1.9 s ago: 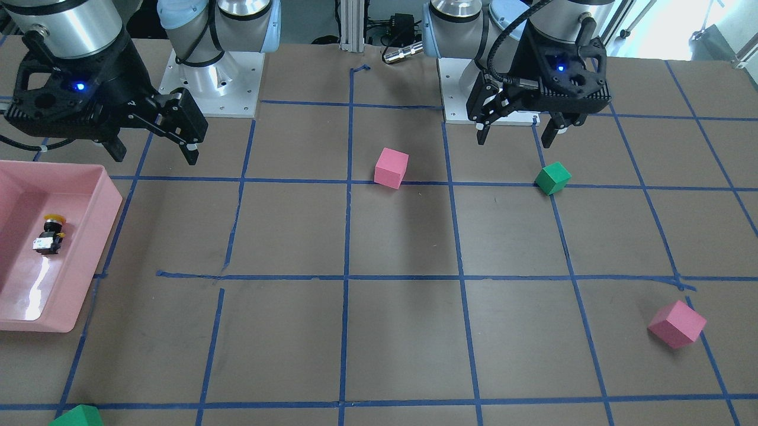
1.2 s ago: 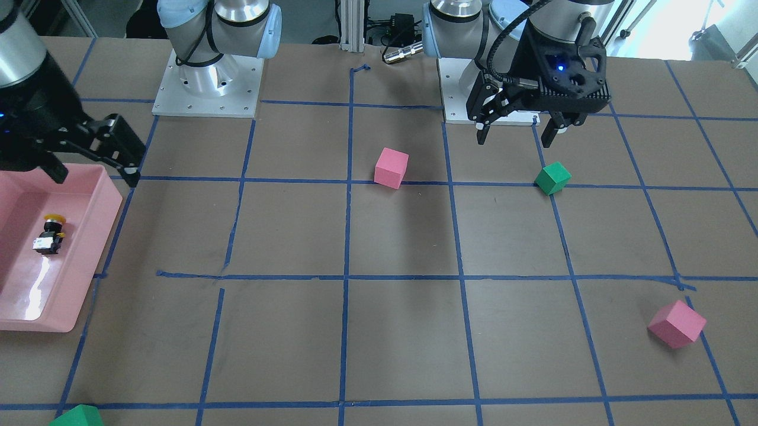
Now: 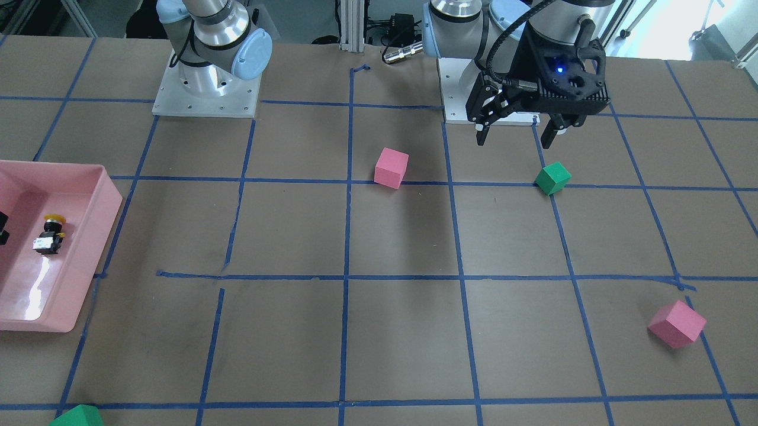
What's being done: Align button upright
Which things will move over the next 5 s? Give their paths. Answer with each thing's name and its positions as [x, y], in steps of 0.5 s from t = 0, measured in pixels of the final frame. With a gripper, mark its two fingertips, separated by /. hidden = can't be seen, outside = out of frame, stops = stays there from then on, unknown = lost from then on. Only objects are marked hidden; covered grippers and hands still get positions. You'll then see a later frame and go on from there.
robot's right gripper: [3, 240]/outside [7, 243]/outside [19, 248]/outside [39, 252]/outside [49, 249]/[3, 248] [51, 250]/[7, 249] [56, 249]/[12, 249] [58, 249]/[14, 248] [59, 248]/[20, 247] [60, 247]/[22, 247] [66, 245]/[31, 245]

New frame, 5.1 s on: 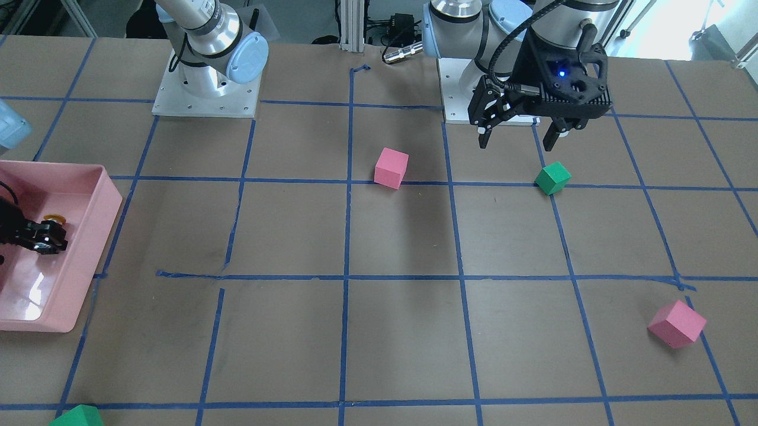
yellow-capped black push button: [50, 235] [34, 230] [18, 224] [2, 218] hidden hidden hidden hidden hidden hidden hidden
robot's right gripper: [65, 245]/[33, 245] [56, 245]/[37, 246] [37, 244]/[17, 244] outside [46, 241]/[19, 242] [223, 260]/[198, 259] [330, 275]/[309, 275] [363, 276]/[344, 275] [368, 273]/[349, 272] [368, 268]/[350, 268] [370, 266]/[351, 265]

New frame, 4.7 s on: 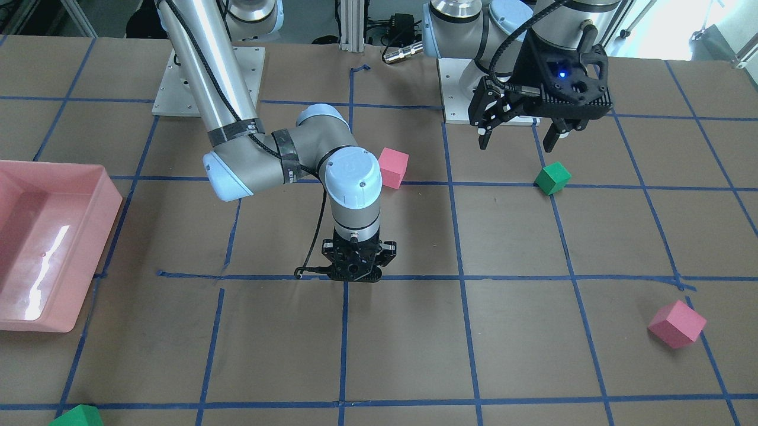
robot's left gripper: [542, 149]/[484, 147] [543, 149]/[484, 147] [543, 149]/[484, 147] [545, 151]/[486, 149] [534, 166]/[477, 165] [498, 191]/[445, 191] [457, 205]/[408, 208] [424, 218]/[378, 219] [402, 232]/[359, 233] [388, 243]/[347, 243] [383, 251]/[347, 251]
robot's right gripper: [368, 267]/[350, 266] [375, 265]/[347, 263] [377, 247]/[331, 249] [317, 209]/[264, 214] [282, 165]/[225, 173] [256, 158]/[196, 167] stops

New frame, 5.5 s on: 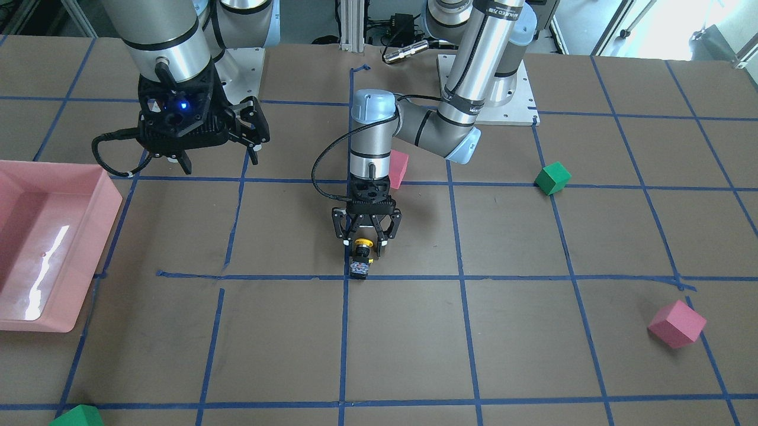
yellow-capped black push button: [361, 259] [359, 257] [363, 253] [367, 249] [369, 246] [359, 255] [349, 264] stops
robot's left gripper: [376, 254]/[350, 254] [370, 255]/[352, 255] [377, 256]/[359, 257] [391, 242]/[372, 245] [368, 228]/[352, 237] [351, 240]/[340, 253] [349, 250]/[340, 265] [344, 249]/[335, 264] [349, 246]/[339, 261] [346, 245]/[336, 260] [356, 238]/[335, 269]

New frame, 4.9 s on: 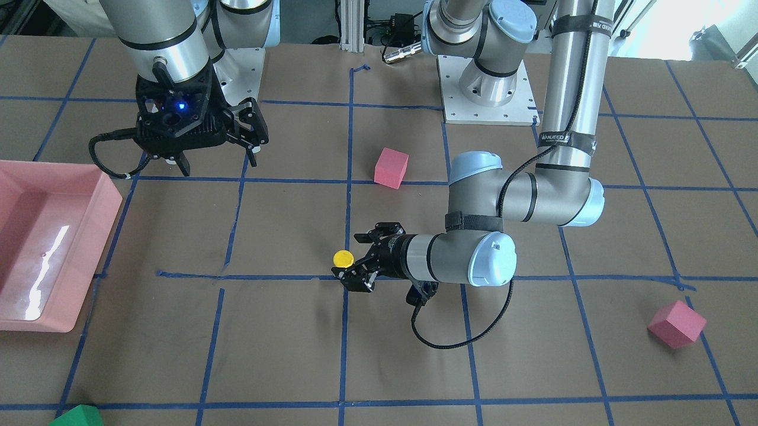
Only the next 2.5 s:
robot's left gripper: [354, 239]/[334, 269] [382, 229]/[355, 262] [435, 177]/[398, 203] [492, 136]/[439, 144] [547, 140]/[485, 143] [524, 162]/[464, 160]

